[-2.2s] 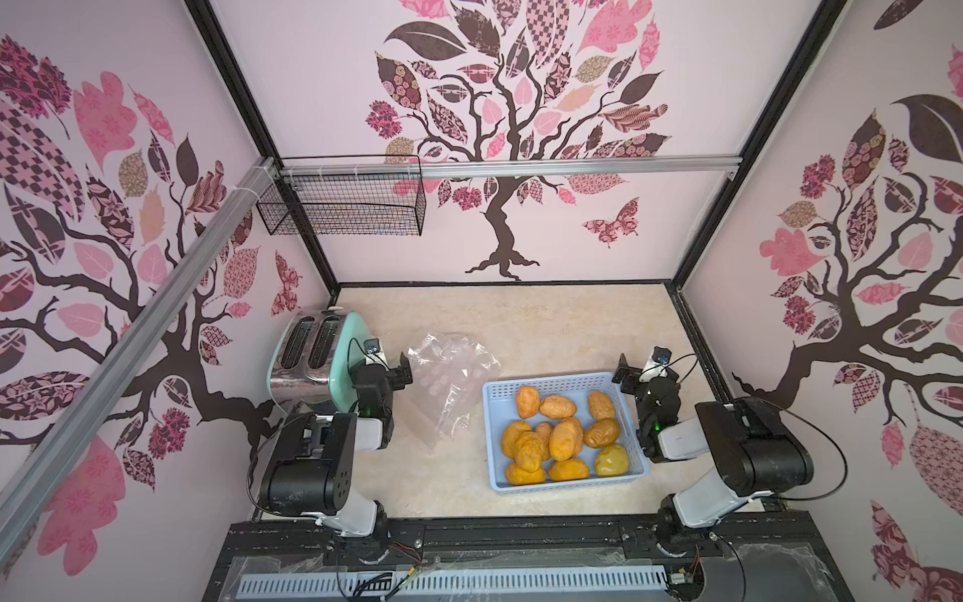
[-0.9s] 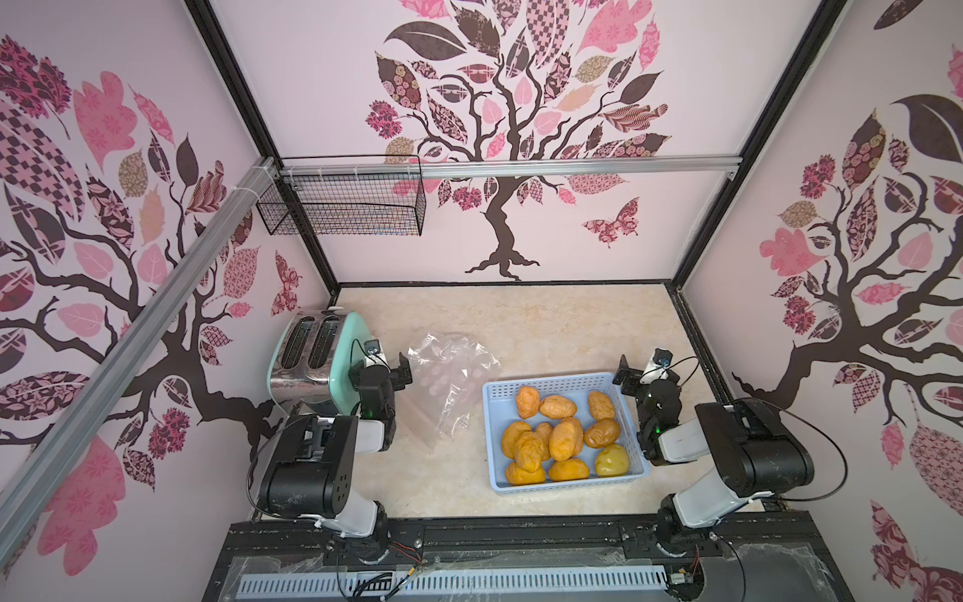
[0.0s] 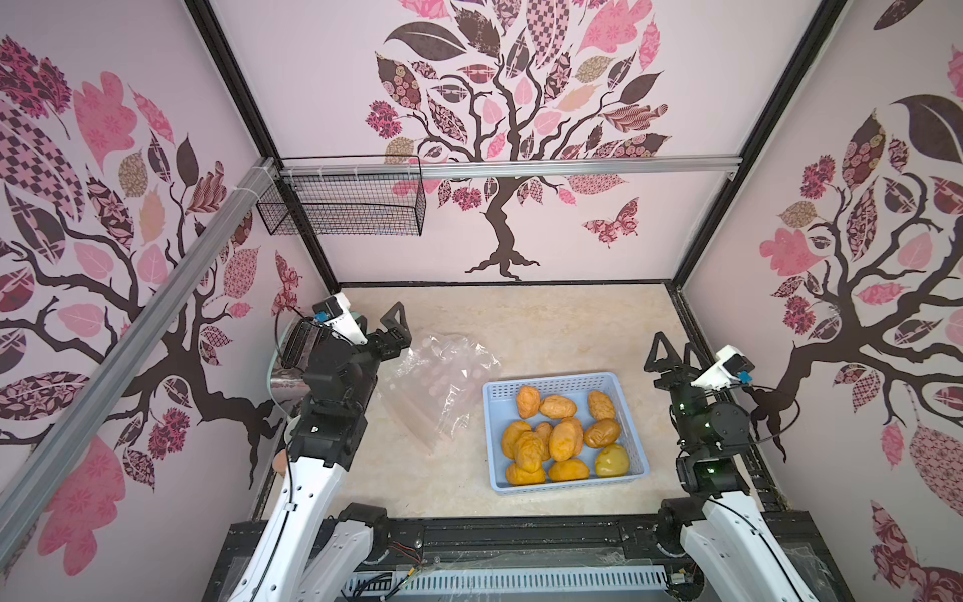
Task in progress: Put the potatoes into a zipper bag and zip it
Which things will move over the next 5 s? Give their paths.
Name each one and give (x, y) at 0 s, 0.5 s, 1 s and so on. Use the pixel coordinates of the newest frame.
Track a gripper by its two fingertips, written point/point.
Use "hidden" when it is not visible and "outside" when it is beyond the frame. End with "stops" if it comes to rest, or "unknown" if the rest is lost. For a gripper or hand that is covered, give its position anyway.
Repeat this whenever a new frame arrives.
clear zipper bag: (442, 387) (442, 387) (442, 387) (445, 385) (453, 372) (452, 370) (446, 368) (438, 369) (441, 367) (454, 368) (461, 371)
robot's left gripper: (366, 316)/(401, 305) (387, 343)/(427, 363) (422, 393)/(442, 428) (444, 385)/(458, 397) (473, 346)/(474, 346) (458, 322)/(484, 335) (427, 404)/(431, 436) (439, 393)/(442, 419) (441, 395)/(442, 397) (454, 361)/(455, 361) (490, 375)/(493, 377)
robot's right gripper: (659, 333)/(687, 343) (622, 361)/(646, 366) (620, 368)/(642, 374) (622, 366)/(643, 373) (624, 366)/(646, 373) (624, 366)/(645, 373) (621, 367)/(643, 374) (621, 368)/(642, 374) (621, 368)/(643, 374) (606, 367)/(622, 373) (529, 366)/(541, 363)

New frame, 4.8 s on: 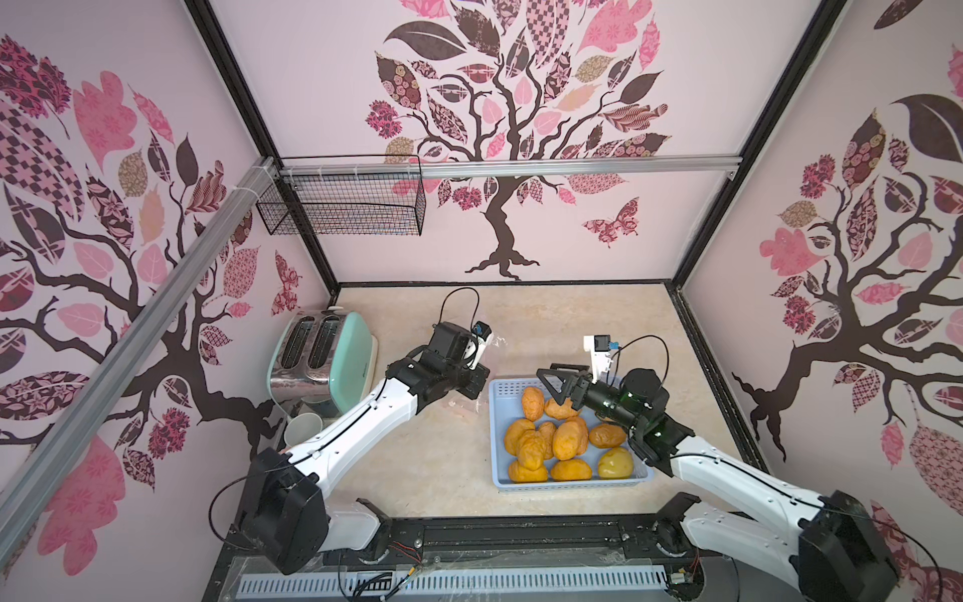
robot's left gripper: (482, 372)/(483, 373) (494, 372)/(500, 375) (496, 375)/(497, 376) (497, 376)/(498, 377) (489, 375)/(499, 380) (478, 374)/(488, 380) (476, 377)/(484, 383) (479, 383)/(479, 384) (453, 374)/(453, 375) (455, 396)/(456, 396) (460, 403)/(460, 403)
robot's right gripper: (539, 371)/(552, 366) (517, 365)/(528, 363) (505, 367)/(514, 365) (499, 362)/(505, 362) (501, 365)/(501, 365) (503, 367)/(503, 367) (505, 366)/(505, 366) (505, 366)/(506, 366) (514, 361)/(532, 357) (557, 405)/(584, 400) (554, 429)/(580, 427)

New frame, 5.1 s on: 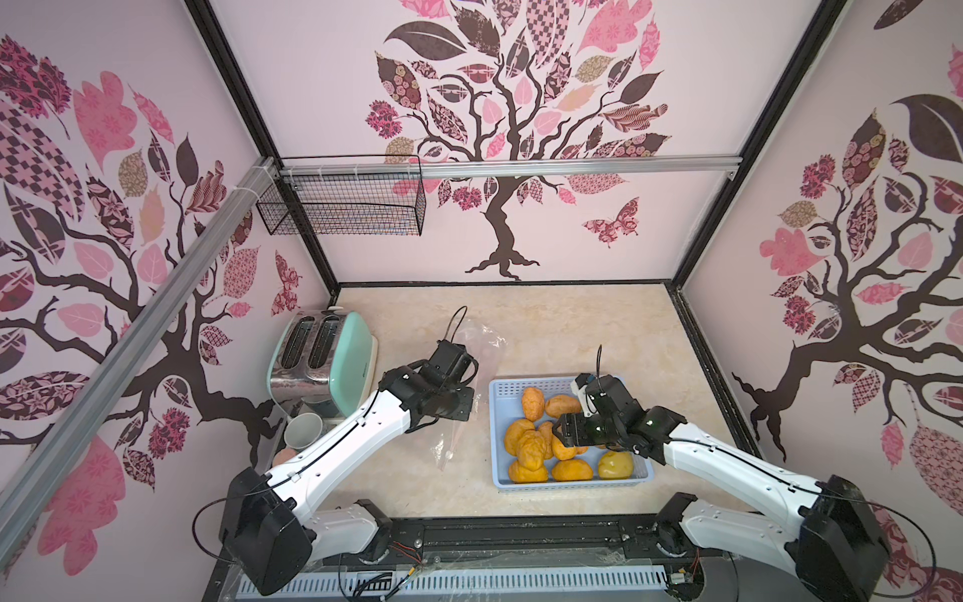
clear zipper bag: (454, 388) (455, 389) (459, 395) (463, 401) (467, 402) (471, 400) (469, 400) (466, 399) (463, 398) (459, 397) (455, 394)
large orange potato: (566, 439) (556, 422) (533, 390) (513, 363) (511, 362) (510, 374) (507, 380) (504, 385) (501, 392) (501, 396) (488, 404)
robot's left gripper: (459, 403)/(460, 403) (460, 402)/(461, 402) (475, 392)/(476, 392) (494, 387)/(494, 387) (498, 385)/(499, 385) (500, 376)/(501, 376) (499, 373)/(499, 373) (495, 375)/(496, 375) (492, 376)/(492, 375) (490, 381)/(491, 380) (474, 388)/(475, 388)
robot's right gripper: (553, 431)/(578, 429) (553, 431)/(569, 429) (526, 373)/(537, 370) (508, 349)/(515, 349) (505, 352)/(512, 351) (506, 365)/(514, 364) (503, 369)/(511, 368) (499, 375)/(509, 373) (495, 378)/(504, 377) (495, 372)/(502, 380) (494, 370)/(496, 383)

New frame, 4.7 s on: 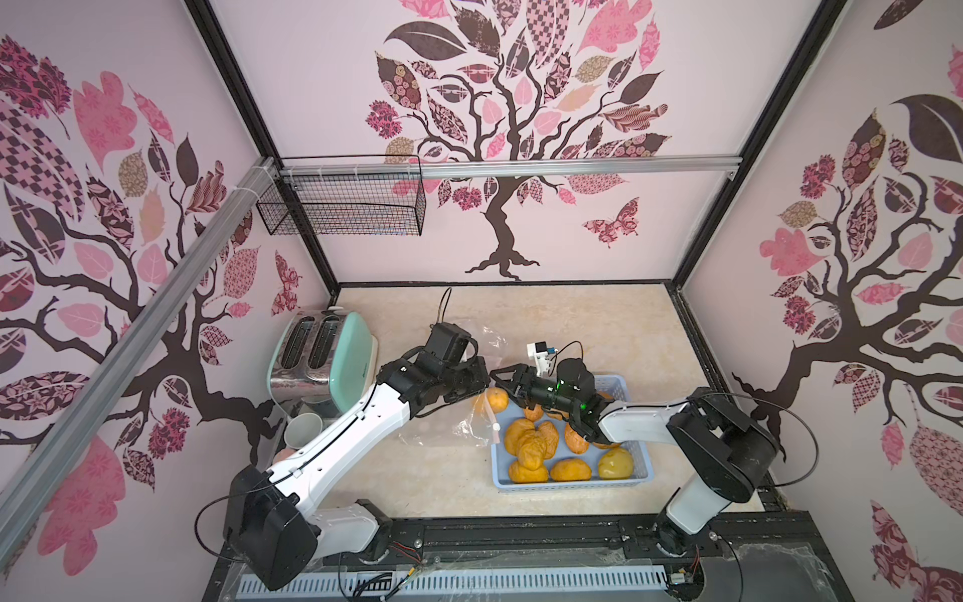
large orange potato: (495, 400) (483, 406) (484, 405) (478, 408) (471, 412) (463, 415) (457, 422) (436, 438) stops
robot's left gripper: (488, 380)/(489, 380) (472, 392)/(473, 392) (477, 397)/(477, 397) (479, 395)/(479, 395) (481, 397)/(482, 396) (481, 399)/(482, 399) (470, 398)/(471, 397) (471, 398)/(471, 398) (453, 395)/(453, 394) (433, 384)/(434, 384) (442, 390)/(442, 390)
robot's right gripper: (491, 373)/(496, 383) (492, 369)/(493, 383) (491, 374)/(498, 384) (505, 394)/(508, 394) (489, 405)/(490, 405) (478, 410)/(481, 410) (486, 401)/(495, 395) (487, 410)/(499, 405) (487, 408)/(488, 408) (490, 403)/(496, 401) (518, 418)/(540, 408)

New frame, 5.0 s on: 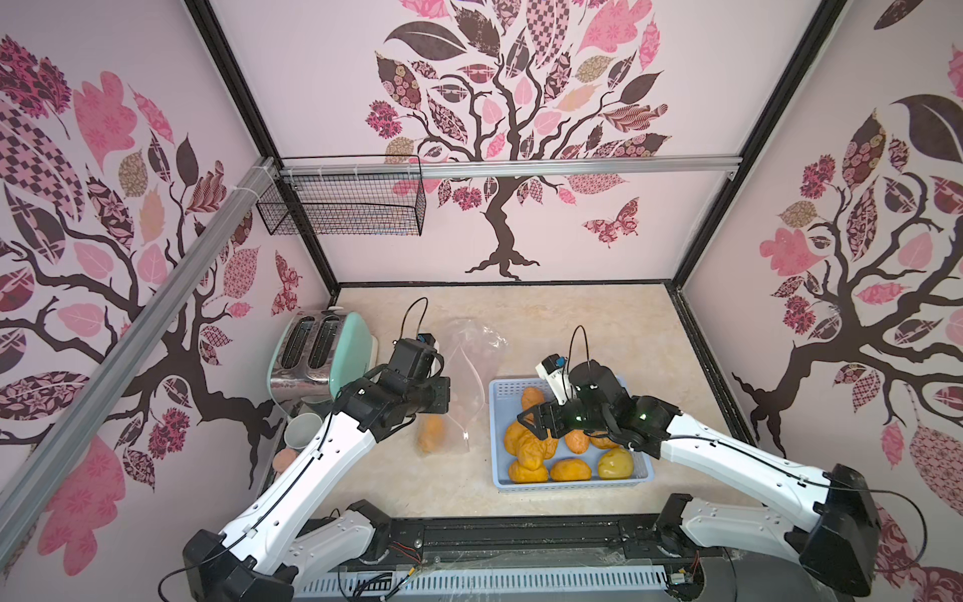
wrinkled yellow potato: (531, 448) (531, 448) (531, 447) (531, 447) (528, 443) (532, 438) (546, 444) (555, 450) (558, 452) (553, 446) (518, 416)
robot's left gripper: (442, 390)/(442, 390) (447, 397)/(448, 397) (446, 397)/(446, 397) (448, 399)/(449, 399) (450, 400)/(451, 400) (466, 405)/(466, 405) stops
robot's right gripper: (518, 418)/(540, 408) (529, 443)/(556, 436) (523, 440)/(549, 438) (518, 438)/(540, 438) (520, 435)/(539, 434) (507, 394)/(521, 392) (519, 400)/(544, 397) (533, 430)/(559, 425) (537, 443)/(564, 437) (540, 446)/(558, 441) (496, 402)/(507, 396)

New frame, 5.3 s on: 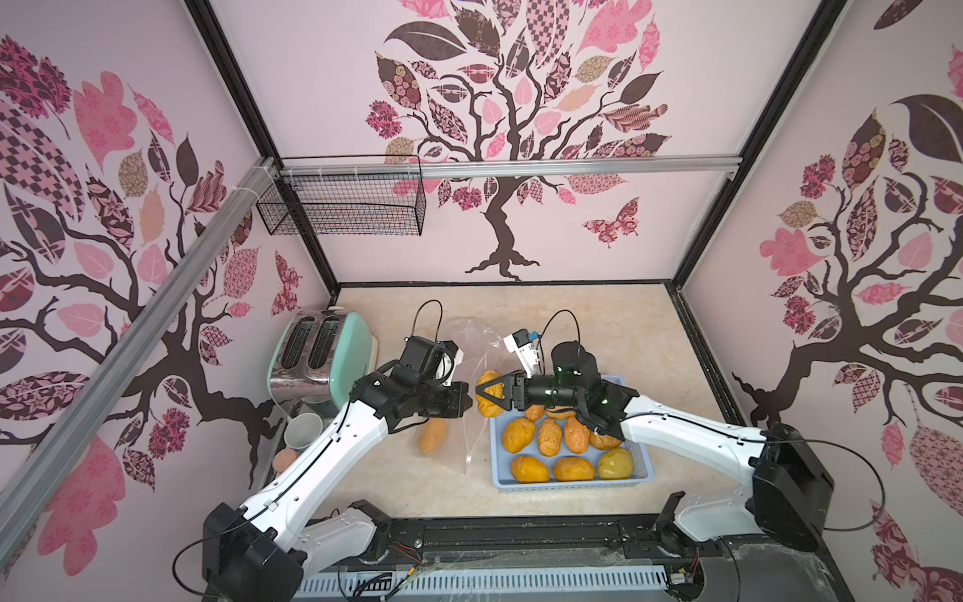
wrinkled yellow potato: (491, 393) (476, 401) (461, 409) (447, 417) stops
small orange potato: (533, 402) (533, 402) (533, 402) (533, 402) (533, 402) (533, 402) (533, 402) (533, 402) hidden hidden (525, 382)
robot's right gripper: (477, 390)/(486, 386) (471, 391)/(481, 390) (469, 388)/(485, 387) (471, 393)/(489, 392) (519, 402)/(542, 391) (526, 415)/(553, 406) (512, 390)/(541, 384) (516, 400)/(543, 393) (519, 403)/(540, 398) (520, 399)/(540, 395) (514, 384)/(533, 379)

